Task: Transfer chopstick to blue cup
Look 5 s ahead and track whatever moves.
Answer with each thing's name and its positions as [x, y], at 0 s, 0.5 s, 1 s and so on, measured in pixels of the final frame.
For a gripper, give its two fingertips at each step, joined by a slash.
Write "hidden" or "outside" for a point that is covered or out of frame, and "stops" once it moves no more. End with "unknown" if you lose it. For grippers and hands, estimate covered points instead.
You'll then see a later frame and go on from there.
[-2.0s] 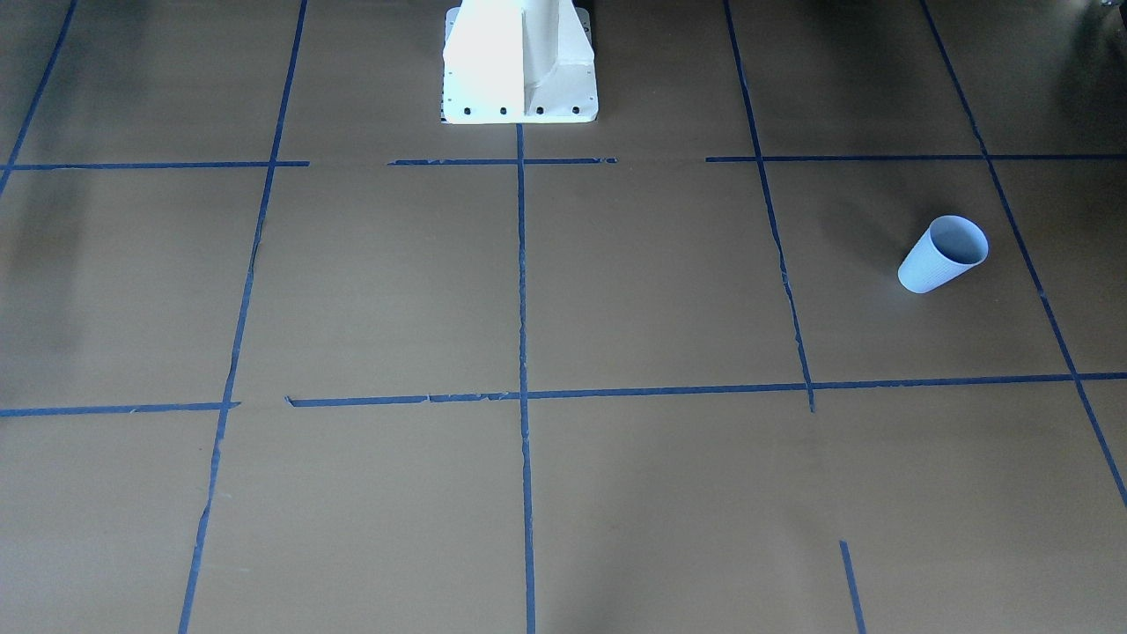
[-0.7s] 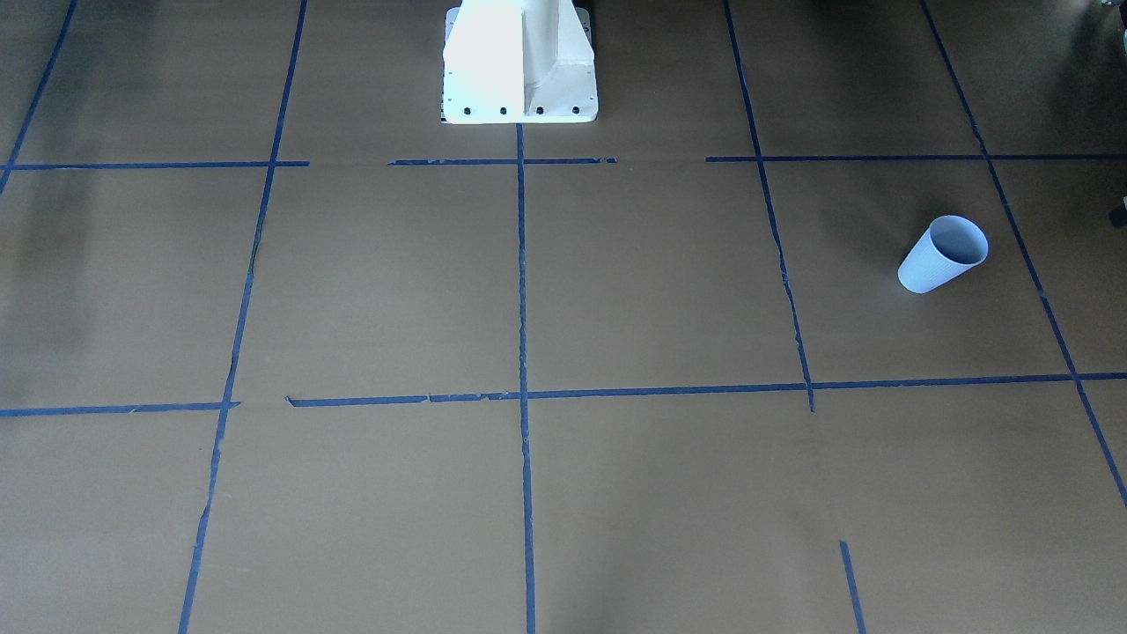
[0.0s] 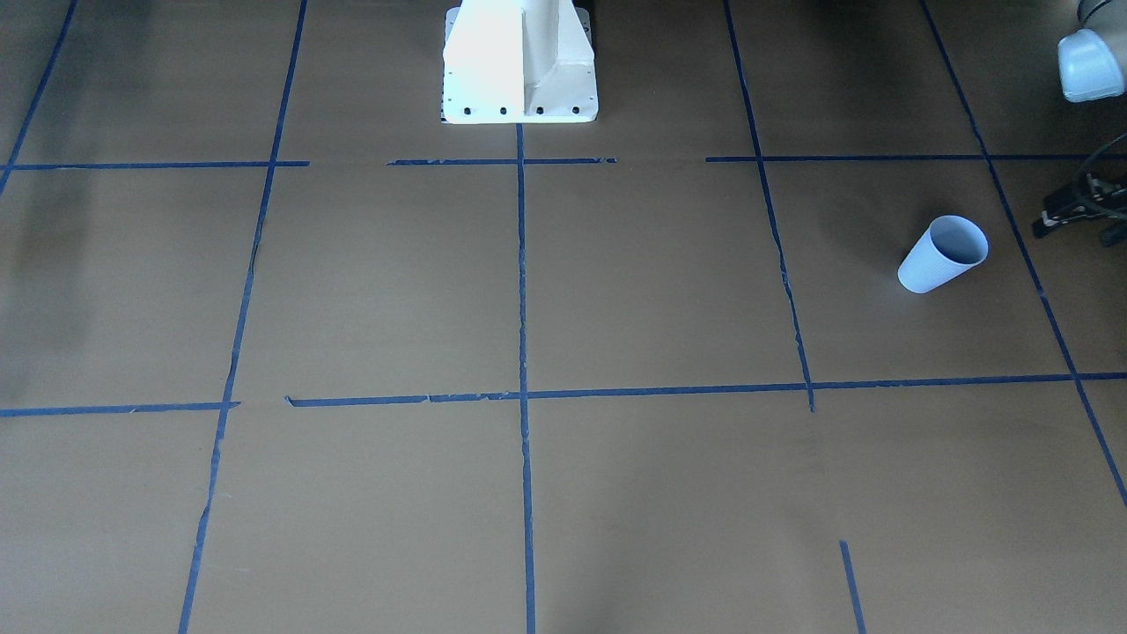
blue cup: [944, 254] [944, 254] [928, 256] [911, 258] [807, 257] [659, 253] [531, 249] stops
robot's left gripper: [1099, 243]/[1036, 234] [1037, 249]/[977, 242] [1001, 247]/[952, 242] [958, 249]/[955, 249] [834, 274]/[831, 274] [613, 255]/[610, 255] [560, 237]/[557, 237] [554, 231]/[551, 231] [553, 228]/[547, 228] [585, 227]/[527, 227] [596, 223]/[532, 223]

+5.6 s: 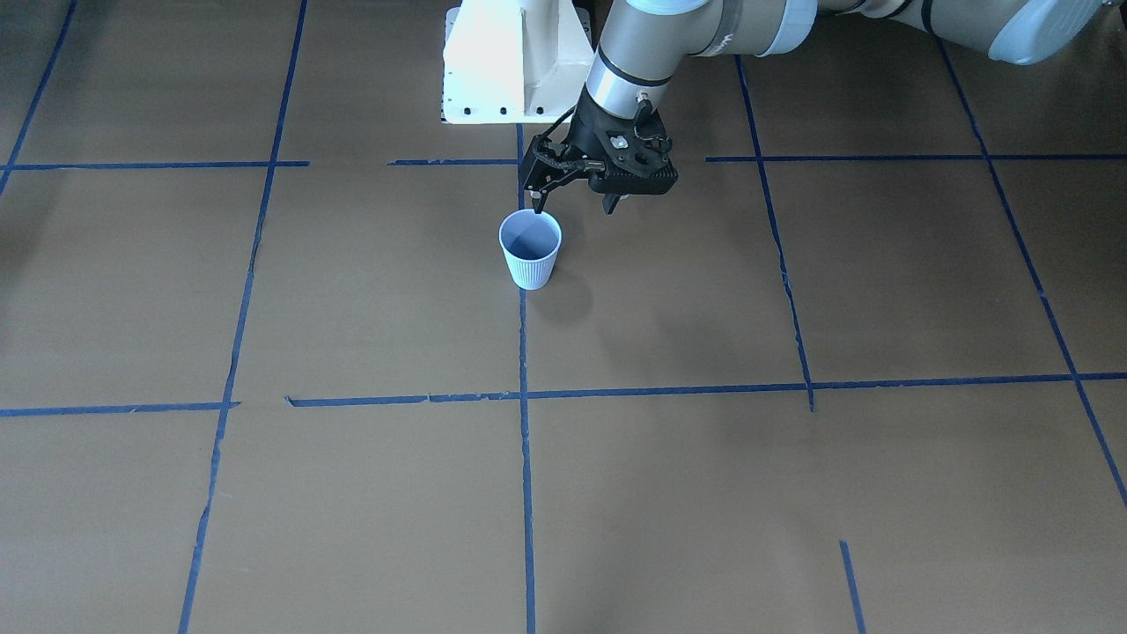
pink chopstick: hidden hidden hidden hidden hidden hidden [76, 225] [264, 199] [444, 178] [481, 196] [503, 213]
robot's left gripper: [603, 210]/[539, 209] [611, 207]/[547, 206] [611, 205]/[547, 205] [614, 205]/[550, 205] [616, 207]/[553, 206] [620, 207]/[556, 206] [677, 235]/[613, 236] [719, 254]/[654, 257] stops
robot's right gripper: outside outside outside outside outside outside outside [271, 131]/[266, 133] [416, 112]/[410, 114] [462, 141]/[455, 142] [485, 150]/[479, 152]

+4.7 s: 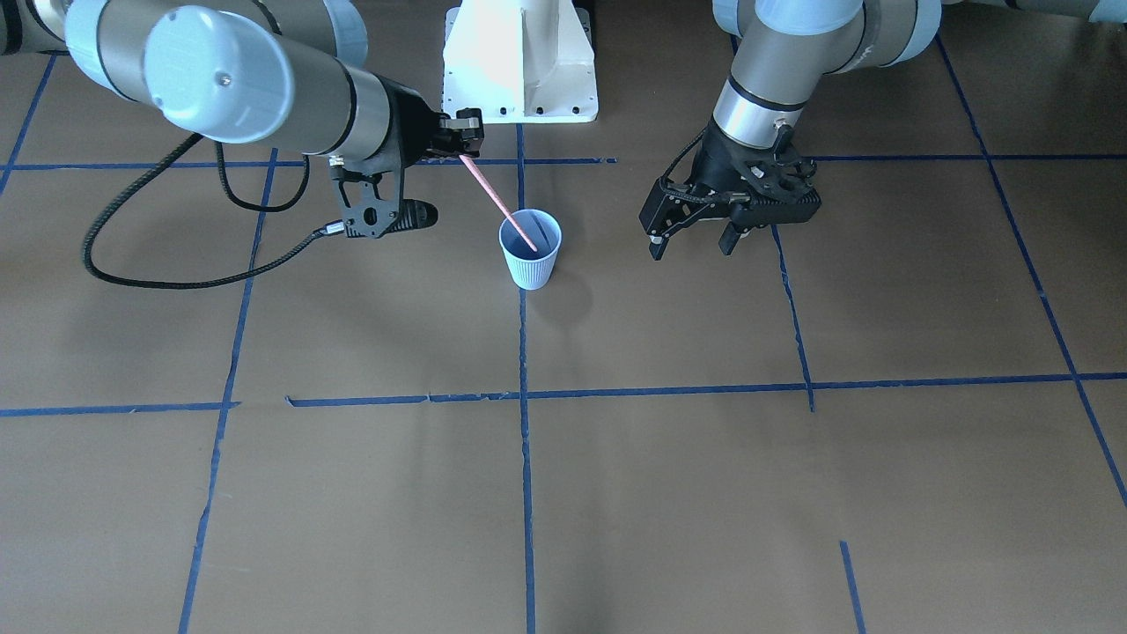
pink chopstick: [498, 204] [508, 220] [506, 229] [502, 238] stops
robot's left gripper: [719, 252]/[655, 256] [719, 251]/[655, 256] [751, 264]/[685, 266] [897, 280]/[827, 275] [1092, 304]/[1017, 288] outside outside outside stops
robot's right gripper: [474, 147]/[468, 148] [493, 168]/[485, 169] [447, 211]/[394, 217] [141, 277]/[82, 273] outside outside outside outside outside outside outside

